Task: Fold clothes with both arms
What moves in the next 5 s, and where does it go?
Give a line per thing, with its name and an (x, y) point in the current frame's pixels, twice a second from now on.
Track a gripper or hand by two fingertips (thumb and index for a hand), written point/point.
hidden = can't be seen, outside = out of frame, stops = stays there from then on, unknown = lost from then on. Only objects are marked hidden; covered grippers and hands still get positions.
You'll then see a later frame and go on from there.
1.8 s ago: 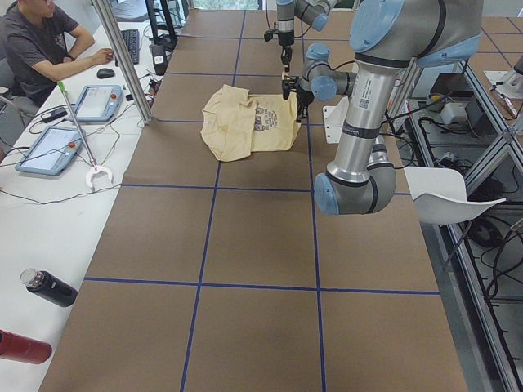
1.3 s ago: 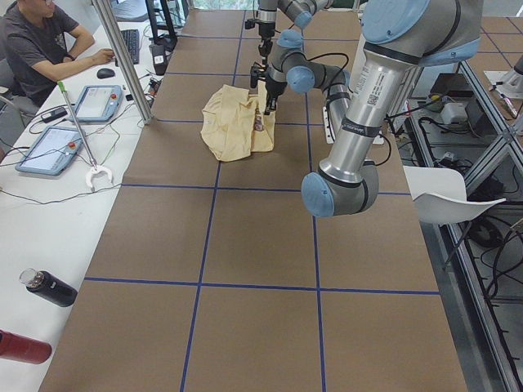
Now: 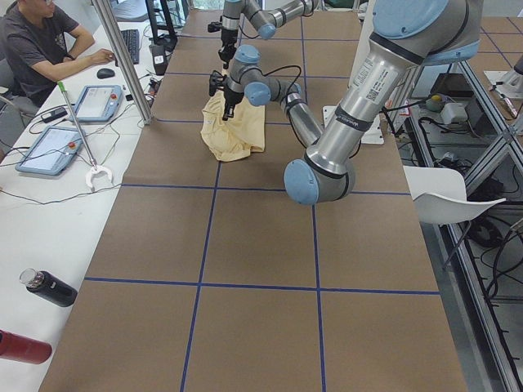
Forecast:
hand on the left: (65, 63)/(68, 66) (65, 63)/(68, 66) (65, 63)/(68, 66) (65, 63)/(68, 66) (65, 63)/(68, 66) (65, 63)/(68, 66) (65, 63)/(68, 66) (57, 51)/(58, 55) (47, 31)/(44, 35) (57, 15)/(52, 16) (64, 2)/(59, 0)
robot's left gripper: (225, 120)/(225, 120) (214, 126)/(214, 126) (209, 140)/(209, 140) (209, 142)/(209, 142) (212, 137)/(212, 136) (215, 138)/(215, 137) (212, 143)/(212, 134) (206, 141)/(207, 125) (212, 133)/(213, 118) (215, 130)/(216, 114) (216, 131)/(217, 115)
robot's right gripper: (226, 70)/(226, 70) (223, 73)/(223, 73) (220, 79)/(220, 79) (218, 82)/(218, 82) (217, 84)/(217, 84) (219, 86)/(219, 86) (216, 87)/(220, 85) (216, 84)/(224, 79) (241, 87)/(248, 83) (255, 97)/(261, 91) (256, 99)/(262, 93)

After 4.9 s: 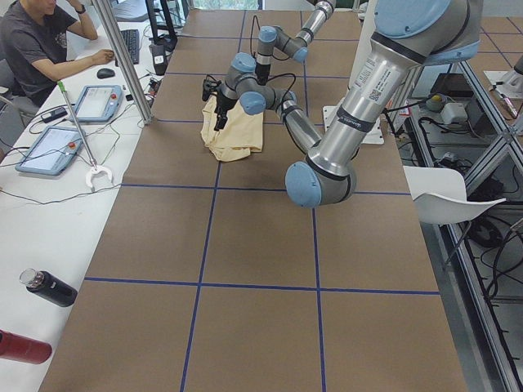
yellow T-shirt: (232, 123) (232, 123) (232, 123) (241, 124) (253, 125) (264, 125) (269, 125) stops
robot's left gripper: (216, 130)/(217, 114) (216, 131)/(217, 115) (216, 133)/(216, 118) (216, 134)/(217, 118) (217, 136)/(217, 120) (217, 140)/(217, 124) (217, 140)/(218, 124) (226, 138)/(227, 122) (246, 149)/(246, 131) (254, 157)/(255, 140) (258, 160)/(258, 143)
robot's right gripper: (256, 99)/(262, 93) (257, 100)/(262, 94) (261, 98)/(261, 97) (266, 98)/(266, 98) (288, 104)/(289, 104) (312, 111)/(312, 111) (318, 112)/(320, 109) (292, 102)/(297, 96) (264, 86)/(272, 82) (256, 80)/(264, 77) (254, 79)/(262, 76)

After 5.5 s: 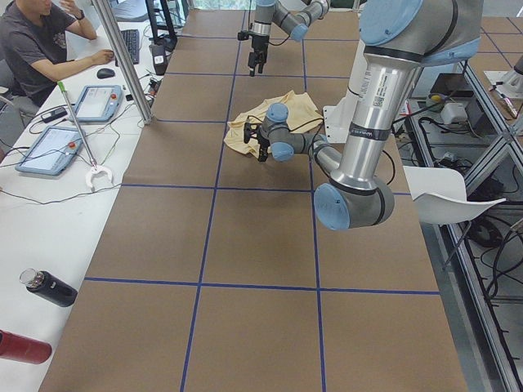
yellow T-shirt: (271, 125) (271, 125) (271, 124) (270, 124) (268, 124) (265, 125) (257, 127) (252, 129) (248, 130) stops
hand on the left: (63, 8)/(60, 2) (64, 30)/(64, 27) (65, 52)/(67, 53) (65, 63)/(69, 66) stops
robot's left gripper: (260, 160)/(260, 144) (260, 159)/(260, 145) (260, 154)/(260, 151) (260, 151)/(260, 150) (255, 148)/(255, 148) (237, 144)/(237, 144) (219, 139)/(219, 138) (208, 137)/(208, 137) (204, 138)/(204, 138) (198, 139)/(200, 128) (204, 139)/(206, 121)

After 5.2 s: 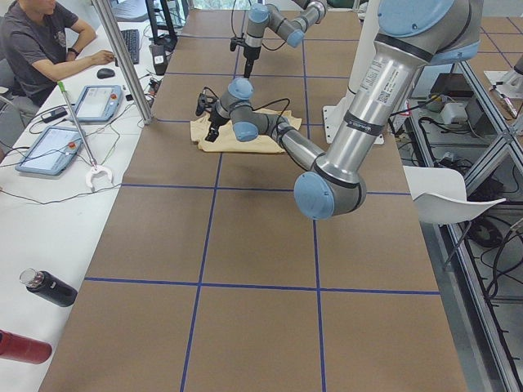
robot's right gripper: (246, 84)/(248, 75) (246, 102)/(247, 90) (251, 113)/(251, 101) (252, 116)/(251, 103) (252, 116)/(251, 104) (253, 118)/(252, 105) (254, 118)/(252, 105) (252, 114)/(250, 101) (248, 108)/(247, 96) (247, 105)/(245, 93) (252, 111)/(249, 99)

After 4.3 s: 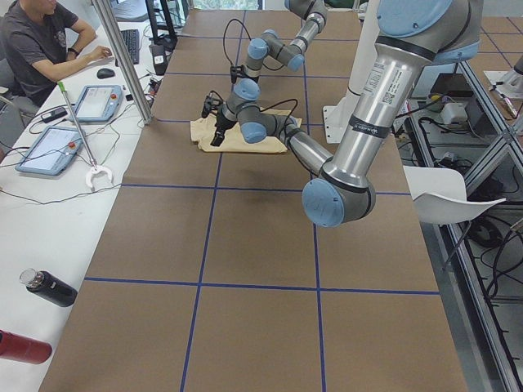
robot's right gripper: (247, 106)/(245, 93) (250, 109)/(247, 96) (257, 116)/(253, 103) (255, 119)/(252, 109) (252, 122)/(249, 114) (252, 122)/(249, 114) (251, 121)/(249, 113) (248, 118)/(246, 112) stops

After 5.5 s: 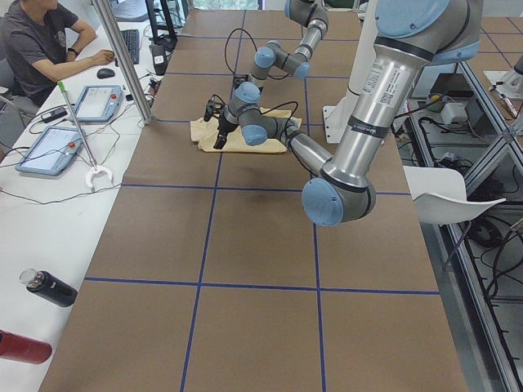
robot's right gripper: (246, 114)/(246, 113) (246, 114)/(246, 113) (247, 111)/(247, 111) (246, 109)/(246, 109) (246, 109)/(246, 109) (245, 111)/(244, 105) (237, 110)/(234, 98) (221, 114)/(222, 106) (217, 115)/(219, 109) stops

